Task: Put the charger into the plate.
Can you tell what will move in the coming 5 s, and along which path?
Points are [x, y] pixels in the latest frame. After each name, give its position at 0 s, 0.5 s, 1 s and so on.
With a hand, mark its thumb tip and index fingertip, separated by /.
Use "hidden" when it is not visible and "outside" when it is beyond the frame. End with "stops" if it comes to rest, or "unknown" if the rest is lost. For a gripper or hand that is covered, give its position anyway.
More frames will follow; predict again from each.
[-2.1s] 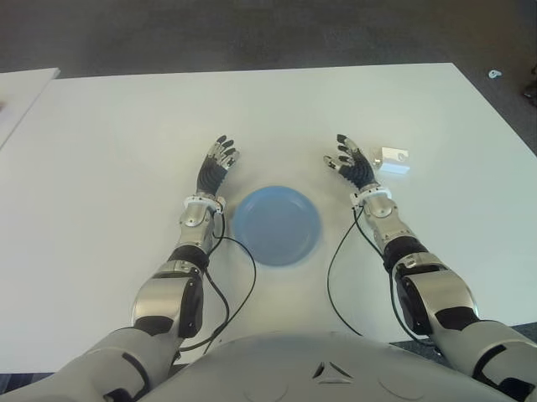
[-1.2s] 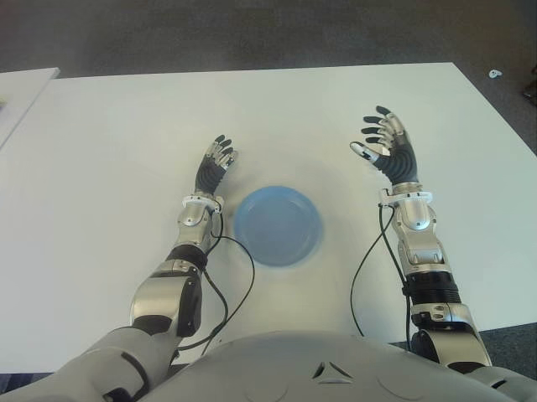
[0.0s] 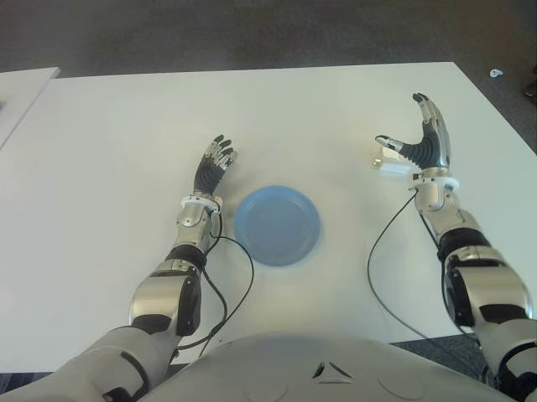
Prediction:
right robot hand: [376, 138]/[415, 95] [371, 126]/[397, 90] [364, 135]/[385, 100] [364, 139]/[383, 106] [366, 146]/[384, 119] [370, 151]/[390, 127] [374, 159]/[393, 136] [373, 166]/[392, 144] [371, 172]/[390, 149] [369, 176]/[388, 153] [370, 177]/[388, 153]

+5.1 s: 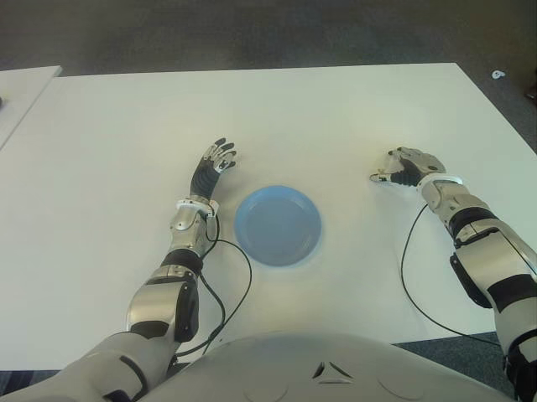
white charger: [396, 168] [397, 170] [397, 171] [397, 173] [400, 176] stops
right robot hand: [370, 178]/[388, 153] [369, 179]/[386, 153] [369, 180]/[385, 152] [369, 180]/[384, 152] [370, 183]/[388, 156] [369, 182]/[389, 157] [368, 179]/[389, 156] [368, 179]/[390, 156] [368, 183]/[390, 162] stops

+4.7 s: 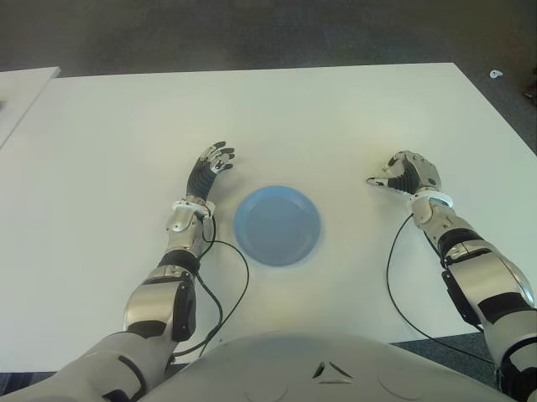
white charger: [401, 178] [402, 178] [405, 179] [400, 174] [405, 180] [410, 186] stops
right robot hand: [367, 181]/[388, 165] [366, 181]/[389, 168] [366, 180]/[396, 172] [365, 177]/[388, 161] [356, 160]/[377, 134] [346, 143]/[366, 107] [347, 139]/[366, 103] [356, 144]/[376, 116] [378, 157]/[400, 138] [383, 158]/[410, 137] [392, 153]/[425, 137]

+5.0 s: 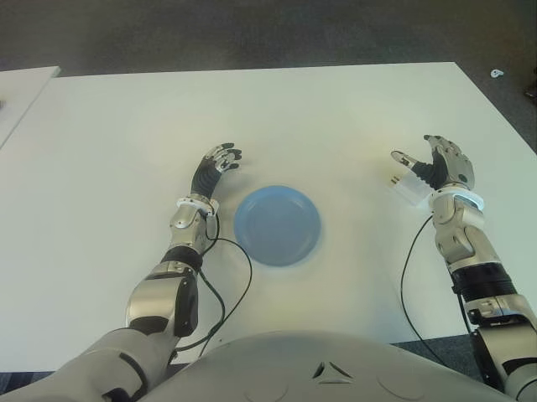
right robot hand: [392, 153]/[425, 137] [390, 156]/[426, 143] [383, 162]/[420, 151] [377, 169]/[412, 159] [374, 177]/[406, 166] [377, 178]/[407, 165] [381, 178]/[412, 165] [387, 176]/[420, 162] [393, 175]/[428, 159] [397, 174]/[434, 156] [397, 176]/[435, 163]

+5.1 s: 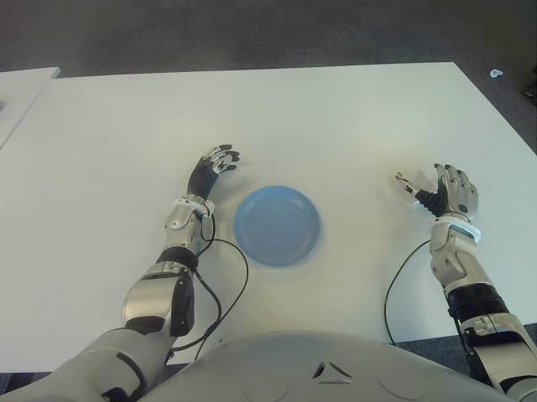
white charger: [415, 186] [414, 184] [412, 182] [411, 180] [410, 177] [407, 174] [406, 173] [405, 173] [405, 172] [404, 171] [402, 168]
right robot hand: [397, 177]/[435, 165] [393, 189]/[428, 176] [391, 188]/[426, 175] [390, 187]/[425, 174] [388, 184]/[424, 171] [385, 184]/[423, 170] [384, 183]/[422, 171] [384, 181]/[422, 171] [384, 180]/[422, 171] [385, 179]/[422, 170] [385, 178]/[420, 165]

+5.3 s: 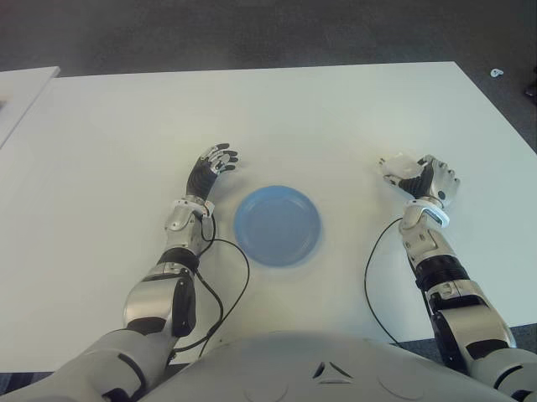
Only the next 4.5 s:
white charger: [401, 166] [393, 141] [385, 131] [357, 141] [306, 166] [284, 185] [271, 197] [270, 202] [270, 223] [267, 224]
right robot hand: [384, 177]/[419, 162] [374, 154]/[413, 134] [364, 147]/[406, 122] [339, 158]/[376, 130] [292, 183]/[321, 152] [273, 202]/[297, 170] [262, 215]/[283, 182] [262, 220]/[282, 186] [263, 212]/[284, 168] [266, 209]/[285, 166]

